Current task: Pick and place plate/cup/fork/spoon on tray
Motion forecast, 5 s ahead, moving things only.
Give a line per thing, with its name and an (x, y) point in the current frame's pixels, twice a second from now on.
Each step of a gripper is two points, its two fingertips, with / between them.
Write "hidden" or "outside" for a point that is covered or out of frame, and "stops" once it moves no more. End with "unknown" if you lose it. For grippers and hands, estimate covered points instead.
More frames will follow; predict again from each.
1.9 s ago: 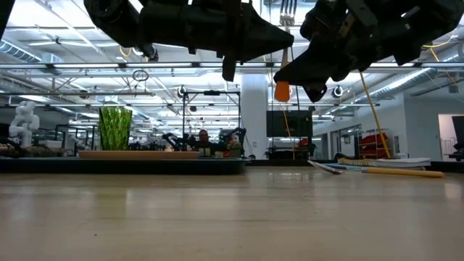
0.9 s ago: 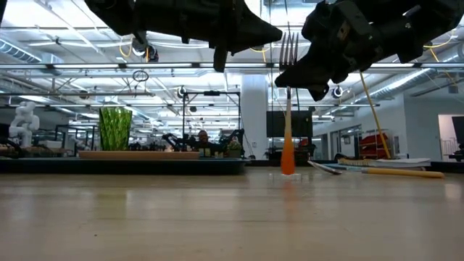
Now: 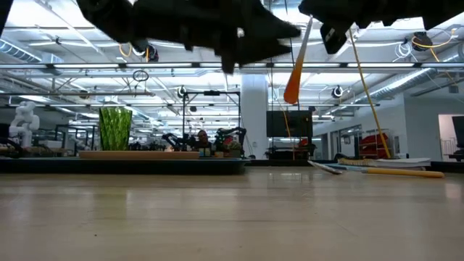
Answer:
fork with orange handle: (305, 42) (304, 41) (280, 8) (260, 17) (240, 36) (239, 42) (240, 52) (239, 73) (210, 107) (209, 130) (214, 148)
robot's left gripper: (290, 53)/(298, 38) (307, 64)/(309, 61) (294, 10)/(294, 10) (251, 49)/(251, 48) (247, 55)/(248, 54) (247, 61)/(247, 60) (241, 77)/(246, 65) (209, 60)/(216, 45) (190, 4)/outside outside outside
robot's right gripper: (302, 6)/(302, 6) (302, 4)/(302, 4) (298, 8)/(295, 17) outside/(279, 9) (239, 38)/(241, 48) (238, 40)/(238, 41) (239, 47)/(239, 47) (239, 65)/(239, 65) (208, 100)/(208, 100) (215, 130)/(215, 130) (212, 145)/(212, 145)

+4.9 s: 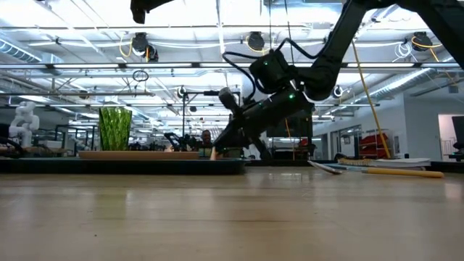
fork with orange handle: (215, 147) (211, 152) (212, 159) stops
spoon with yellow handle: (376, 170) (376, 170) (376, 170) (376, 170) (376, 170) (376, 170) (376, 170) (376, 170) (352, 171) (346, 172) (342, 170)
robot's right gripper: (216, 144)/(216, 144) (212, 150)/(212, 151) (215, 154)/(218, 157) (215, 122)/(219, 126) (281, 91)/(283, 93) (340, 122)/(340, 121) (346, 154)/(344, 148) (352, 167)/(352, 163) (323, 151)/(323, 151) (316, 143)/(317, 144) (323, 165)/(324, 163)

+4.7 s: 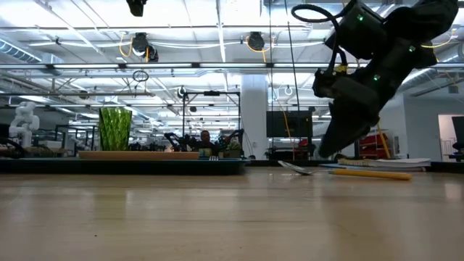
spoon with yellow handle: (345, 172) (339, 170) (333, 167) (328, 163) (318, 153) (290, 121) (269, 82) (264, 45) (264, 24) stops
robot's left gripper: outside outside outside outside outside outside (189, 8)/outside (223, 51)/(226, 36) (248, 59)/(251, 37) (283, 49)/(287, 29) (282, 46)/(282, 44)
robot's right gripper: (321, 151)/(323, 152) (320, 169)/(321, 166) (325, 171)/(325, 170) (307, 153)/(307, 153) (302, 147)/(302, 147) (273, 108)/(273, 108) (258, 71)/(258, 71) (255, 34)/(255, 34) (257, 10)/(257, 10) stops

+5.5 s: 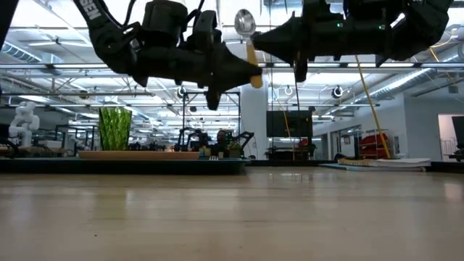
spoon with yellow handle: (250, 49) (242, 70) (244, 58) (244, 60) (244, 61) (241, 80) (223, 117) (227, 133) (231, 146) (233, 147) (230, 160)
robot's left gripper: (260, 75)/(260, 73) (243, 100)/(244, 97) (248, 88)/(249, 85) (249, 87)/(250, 84) (243, 105)/(248, 91) (210, 81)/(215, 67) (199, 42)/(201, 27) (201, 33)/(203, 16) (202, 29)/(203, 12) stops
robot's right gripper: (254, 38)/(254, 42) (247, 43)/(249, 53) (245, 54)/(247, 61) (242, 50)/(243, 51) (243, 55)/(243, 56) (240, 74)/(240, 74) (223, 110)/(224, 110) (230, 129)/(231, 130) (233, 147)/(234, 147) (236, 150)/(238, 153) (236, 152)/(238, 155)

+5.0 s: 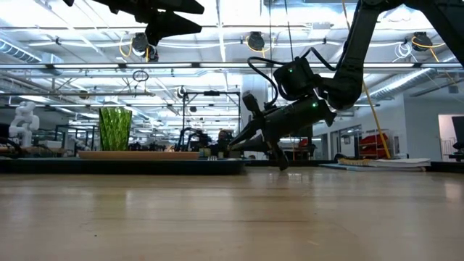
robot's left gripper: (202, 29)/(203, 12) (199, 32)/(200, 16) (187, 54)/(191, 44) (183, 72)/(191, 66) (178, 80)/(186, 76) (179, 79)/(187, 75) (179, 79)/(186, 76) (179, 79)/(186, 76) (184, 73)/(191, 69) stops
robot's right gripper: (236, 152)/(238, 155) (243, 139)/(245, 142) (255, 127)/(258, 127) (234, 135)/(237, 135) (223, 145)/(226, 144) (222, 142)/(223, 142) (223, 150)/(223, 150) (224, 153)/(224, 153) (222, 159)/(222, 159) (230, 161)/(230, 161) (232, 160)/(232, 160)

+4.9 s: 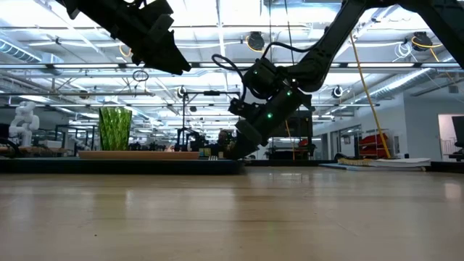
robot's left gripper: (184, 73)/(191, 70) (184, 73)/(191, 70) (184, 73)/(191, 70) (184, 73)/(191, 70) (188, 65)/(196, 61) (200, 45)/(200, 44) (188, 65)/(188, 64) (161, 79)/(160, 79) (148, 77)/(148, 77) stops
robot's right gripper: (232, 160)/(232, 160) (233, 161)/(233, 161) (232, 163)/(232, 163) (233, 155)/(233, 155) (253, 122)/(253, 122) (298, 89)/(298, 89) (327, 100)/(327, 100) (330, 97)/(330, 97) (332, 91)/(332, 91) (343, 86)/(343, 86) (352, 73)/(352, 73)

